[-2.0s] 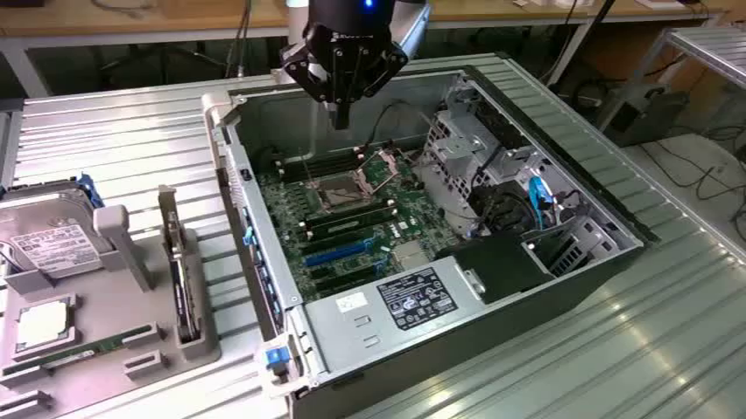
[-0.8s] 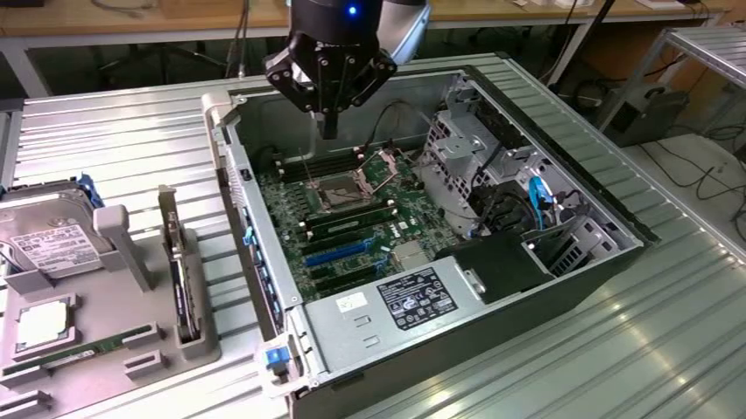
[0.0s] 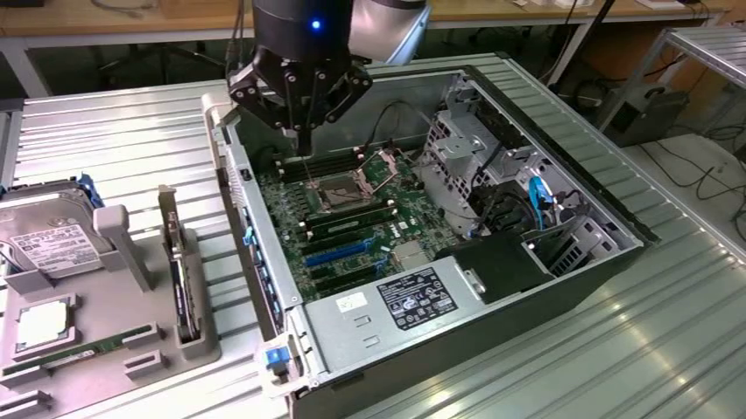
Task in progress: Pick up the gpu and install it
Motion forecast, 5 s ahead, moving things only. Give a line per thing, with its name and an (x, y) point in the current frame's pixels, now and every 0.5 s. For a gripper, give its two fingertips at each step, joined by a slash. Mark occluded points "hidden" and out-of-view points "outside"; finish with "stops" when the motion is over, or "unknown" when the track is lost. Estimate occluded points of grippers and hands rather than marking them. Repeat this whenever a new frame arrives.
gripper: (304, 151)/(303, 151) (286, 160)/(285, 160) (270, 168)/(269, 169) (251, 178)/(251, 178) (235, 187)/(234, 187) (212, 196)/(211, 197) (185, 208)/(184, 208) (162, 219)/(162, 219) stops

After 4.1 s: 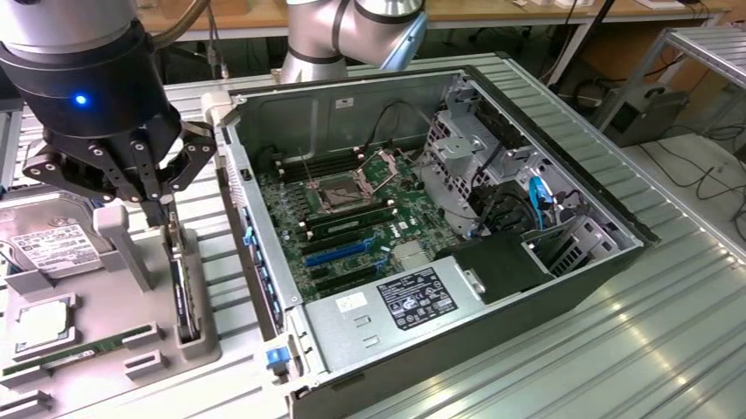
gripper: (162, 219)/(162, 219) (162, 219)/(162, 219) (164, 219)/(160, 220) (178, 216)/(145, 223) (183, 223)/(145, 230) (185, 229)/(149, 237) (187, 235)/(151, 243) (188, 242)/(152, 249) (188, 248)/(153, 256) (189, 254)/(155, 261) (190, 260)/(157, 268)

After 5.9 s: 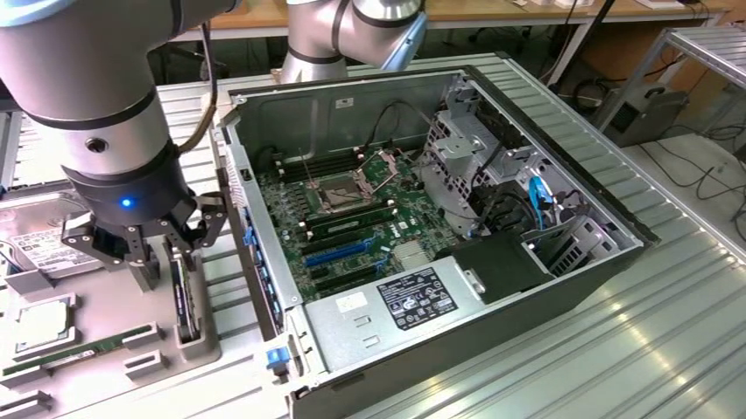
gripper: (192, 266)/(159, 273) (193, 268)/(161, 274) (193, 271)/(161, 278) (192, 274)/(161, 281) (192, 276)/(161, 282) (192, 277)/(161, 283) (193, 278)/(162, 284) (193, 278)/(162, 285) (188, 280)/(167, 284) stops

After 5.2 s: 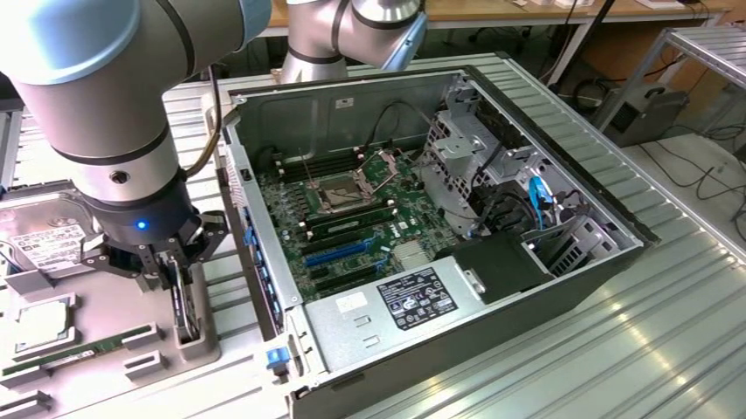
graphics card with metal bracket: (179, 282) (179, 281) (179, 279) (176, 274) (171, 267) (167, 259) (163, 250) (160, 242) (167, 229) (174, 215) (181, 202)
gripper: (185, 280)/(170, 284) (185, 280)/(170, 284) (184, 278)/(169, 282) (183, 274)/(167, 278) (179, 266)/(163, 270) (174, 254)/(157, 258) (171, 244)/(153, 248) (169, 233)/(150, 237) (166, 221)/(147, 225) (166, 208)/(147, 212) (176, 192)/(156, 196)

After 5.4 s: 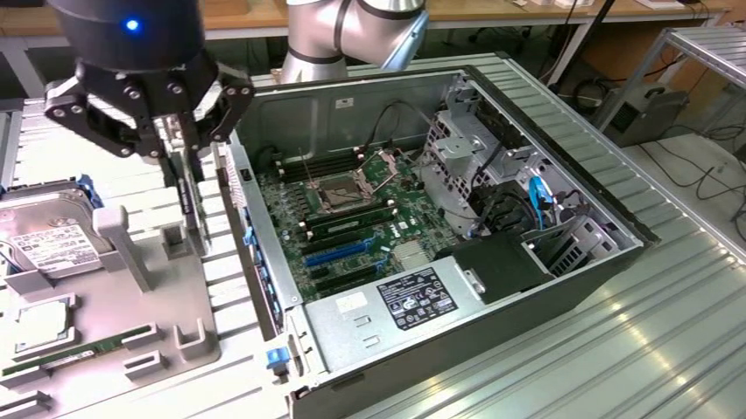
graphics card with metal bracket: (186, 191) (220, 180) (253, 168) (284, 160) (307, 160) (330, 160) (352, 160) (371, 161) (383, 162) (396, 162) (403, 163)
gripper: (197, 176)/(177, 180) (222, 158)/(203, 161) (257, 143)/(238, 146) (285, 137)/(267, 140) (312, 137)/(295, 140) (334, 137)/(319, 140) (354, 139)/(339, 142) (372, 141)/(358, 144) (389, 143)/(376, 146) (402, 146)/(390, 148) (403, 147)/(391, 149)

